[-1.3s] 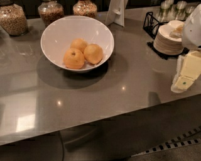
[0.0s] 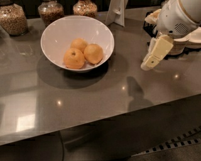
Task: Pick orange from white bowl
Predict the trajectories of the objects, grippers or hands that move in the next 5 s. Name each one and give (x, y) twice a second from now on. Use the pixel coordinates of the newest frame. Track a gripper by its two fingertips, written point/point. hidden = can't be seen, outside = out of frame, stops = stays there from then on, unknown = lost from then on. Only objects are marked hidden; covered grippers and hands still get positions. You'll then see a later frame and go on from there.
robot gripper: (144, 68)/(146, 20) (127, 56)/(128, 10) (110, 50)/(110, 5) (100, 55)/(98, 12) (94, 57)/(92, 21) (90, 57)/(88, 30) (89, 59)/(88, 36) (91, 62)/(90, 40) (92, 64)/(91, 44) (92, 64)/(92, 46) (94, 62)/(94, 44)

